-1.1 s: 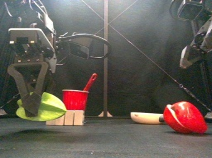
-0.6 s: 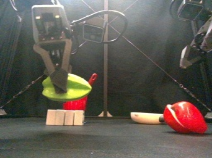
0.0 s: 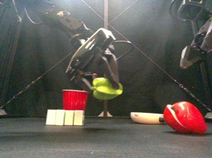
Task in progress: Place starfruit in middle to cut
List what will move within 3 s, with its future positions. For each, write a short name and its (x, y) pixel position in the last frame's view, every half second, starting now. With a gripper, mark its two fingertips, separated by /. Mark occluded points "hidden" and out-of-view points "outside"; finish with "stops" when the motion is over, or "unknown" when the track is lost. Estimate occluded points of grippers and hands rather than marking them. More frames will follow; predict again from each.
green starfruit: (106, 89) (108, 87) (111, 86) (113, 87) (118, 98) (123, 109) (126, 118)
robot's left gripper: (98, 96)/(114, 83) (118, 99)/(134, 78) (111, 97)/(123, 77) (107, 97)/(121, 78) (106, 108)/(121, 89) (105, 109)/(121, 89) (105, 104)/(121, 83)

